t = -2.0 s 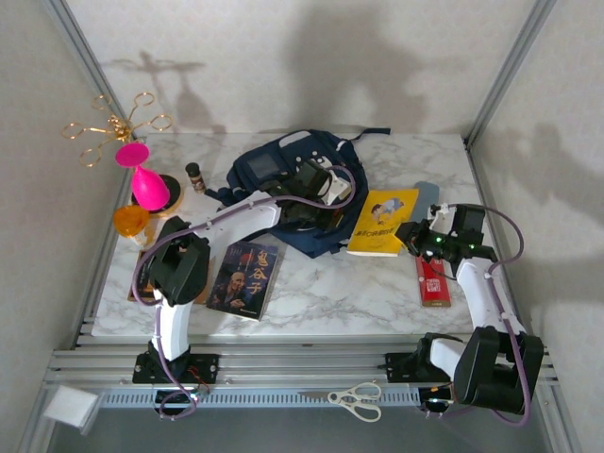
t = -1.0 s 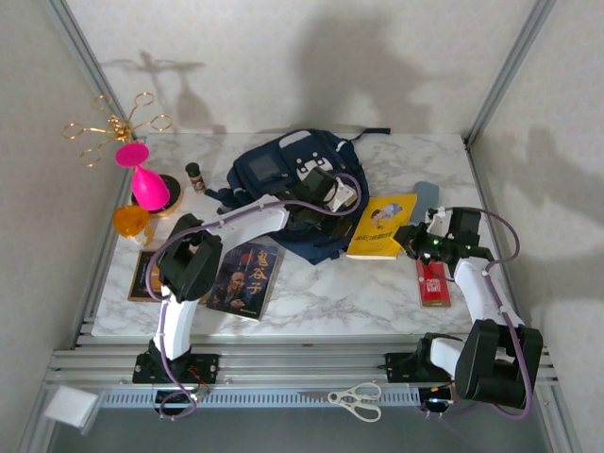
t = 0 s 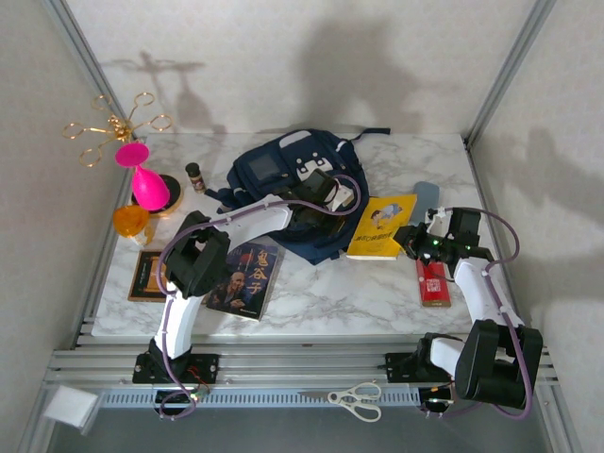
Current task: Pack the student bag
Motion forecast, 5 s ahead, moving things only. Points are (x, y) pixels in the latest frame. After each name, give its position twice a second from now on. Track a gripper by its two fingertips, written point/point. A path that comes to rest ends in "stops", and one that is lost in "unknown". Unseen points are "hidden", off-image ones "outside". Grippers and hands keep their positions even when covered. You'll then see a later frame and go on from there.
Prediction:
robot's left gripper: (338, 223)/(339, 224) (339, 222)/(339, 222) (338, 217)/(340, 218) (337, 216)/(342, 219) (337, 222)/(341, 224) (337, 220)/(341, 223) (337, 214)/(340, 216) (334, 214)/(341, 218) (319, 211)/(332, 220) (323, 207)/(331, 214) (328, 205)/(328, 205)

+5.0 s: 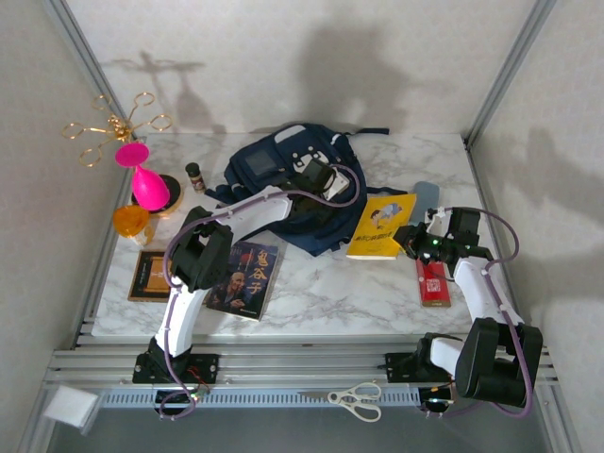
navy blue backpack: (296, 187) (296, 187) (296, 187) (296, 187) (296, 187) (296, 187) (296, 192) (296, 197) stops
yellow book: (381, 226) (382, 223) (382, 224) (382, 224) (382, 224) (382, 224) (361, 223) (339, 222) (321, 220) (316, 211) (311, 202)
robot's left gripper: (328, 204)/(328, 205) (325, 192)/(326, 193) (339, 214)/(345, 220) (337, 211)/(342, 215) (333, 207)/(337, 211) (331, 211)/(337, 216) (334, 213)/(335, 213) (332, 185)/(333, 185) (323, 167)/(323, 167) (318, 161)/(319, 162) (319, 159)/(319, 159)
robot's right gripper: (391, 236)/(392, 238) (392, 232)/(394, 234) (393, 233)/(394, 236) (393, 234)/(394, 236) (393, 234)/(394, 236) (393, 233)/(394, 235) (392, 233)/(394, 235) (374, 231)/(376, 232) (326, 222)/(327, 223) (315, 197)/(324, 204) (308, 228)/(322, 232)

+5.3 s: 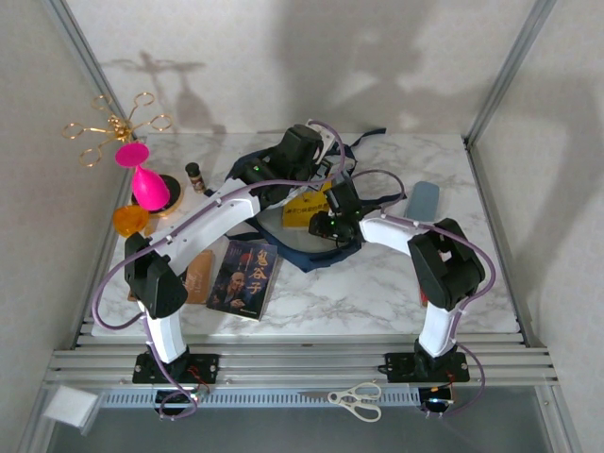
yellow book: (309, 196) (301, 187) hidden hidden hidden hidden hidden hidden hidden hidden hidden
dark blue book with portrait: (243, 280) (243, 280) (243, 280) (243, 280) (243, 280) (243, 281) (243, 282) (243, 283) (247, 260) (271, 225) (291, 205)
robot's left gripper: (320, 160)/(320, 160) (321, 160)/(321, 160) (323, 174)/(323, 174) (264, 207)/(279, 206) (224, 268)/(240, 261) (217, 279)/(232, 273) (216, 278)/(230, 272) (214, 276)/(230, 269) (194, 229)/(218, 216) (225, 215)/(247, 205) (263, 217)/(274, 211)
robot's right gripper: (314, 228)/(327, 232) (313, 202)/(325, 205) (328, 205)/(342, 208) (308, 249)/(326, 252) (265, 281)/(280, 284) (259, 282)/(269, 286) (262, 282)/(266, 283) (258, 279)/(259, 279) (258, 267)/(259, 267) (301, 219)/(301, 219) (314, 207)/(314, 207)

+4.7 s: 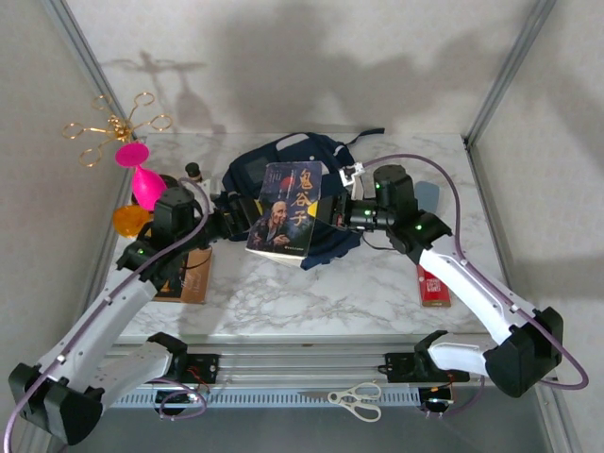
dark blue book with portrait: (286, 211) (295, 201) (313, 193) (319, 186) (336, 187) (391, 195) (405, 204) (408, 207) (406, 210) (401, 213) (379, 217)
robot's left gripper: (238, 216)/(259, 206) (270, 210)/(273, 208) (289, 199)/(291, 197) (296, 195)/(297, 194) (295, 200)/(300, 197) (312, 216)/(326, 221) (326, 230)/(338, 238) (339, 225)/(348, 231) (339, 224)/(344, 227) (339, 223)/(339, 223) (337, 182)/(337, 182)
robot's right gripper: (310, 212)/(310, 212) (320, 202)/(321, 203) (328, 204)/(337, 217) (331, 201)/(333, 210) (341, 210)/(341, 211) (400, 207)/(402, 209) (408, 217)/(409, 220) (412, 220)/(413, 223) (411, 222)/(412, 225) (410, 224)/(411, 227) (376, 234)/(377, 236)

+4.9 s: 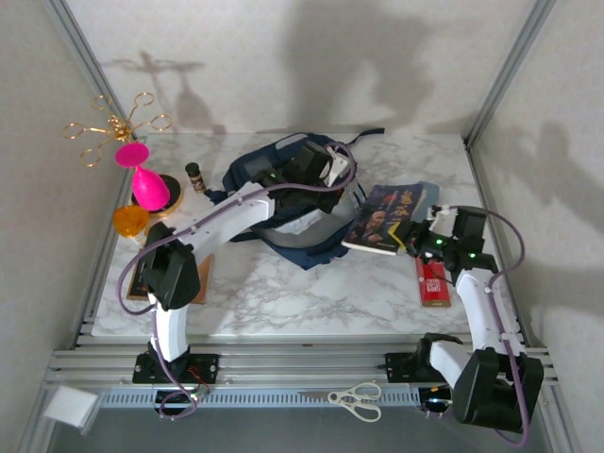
dark blue book with portrait: (384, 218) (358, 212) (332, 205) (309, 198) (303, 188) (304, 186) hidden hidden hidden hidden hidden
brown book: (170, 276) (170, 276) (170, 276) (170, 276) (170, 276) (170, 276) (170, 276) (170, 276) (170, 276) (181, 275) (191, 276)
robot's left gripper: (339, 194)/(339, 194) (328, 169)/(328, 169) (323, 163)/(324, 163) (324, 163)/(324, 163) (326, 163)/(326, 163) (321, 173)/(330, 176) (183, 215)/(202, 203) (127, 275)/(140, 250) (120, 282)/(129, 259) (140, 270)/(149, 254) (165, 264)/(177, 251)
robot's right gripper: (390, 231)/(391, 233) (326, 220)/(328, 222) (327, 207)/(340, 215) (318, 241)/(331, 244) (319, 210)/(326, 212) (333, 214)/(344, 217) (291, 230)/(309, 229) (243, 247)/(260, 244) (243, 248)/(261, 244) (244, 247)/(264, 243) (233, 249)/(255, 245)

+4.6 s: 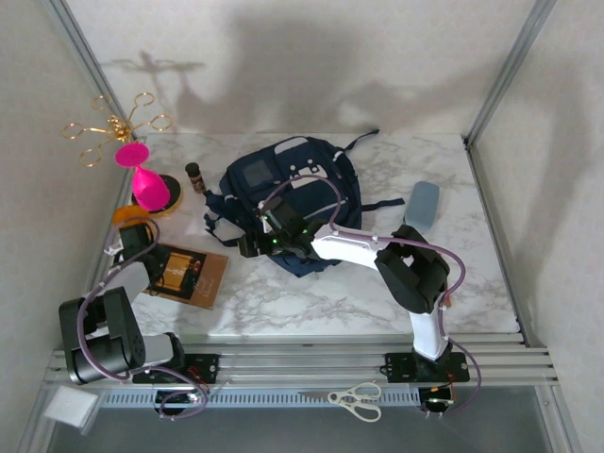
brown book: (184, 275) (193, 276) (202, 278) (208, 280) (208, 282) (214, 279) (232, 260) (252, 226) (272, 195) (283, 185) (299, 179)
robot's left gripper: (147, 268)/(158, 253) (170, 262)/(182, 250) (175, 261)/(187, 249) (178, 260)/(190, 248) (179, 259)/(190, 248) (177, 262)/(193, 246) (156, 208)/(177, 183) (199, 212)/(209, 188) (258, 210)/(259, 194) (265, 193)/(265, 190) (286, 185)/(286, 183)
robot's right gripper: (243, 247)/(264, 244) (229, 249)/(250, 245) (230, 259)/(252, 253) (226, 277)/(247, 270) (234, 278)/(238, 277) (231, 274)/(233, 274) (236, 235)/(237, 235) (274, 177)/(274, 177) (288, 183)/(288, 183) (308, 188)/(315, 197) (313, 192)/(317, 207)

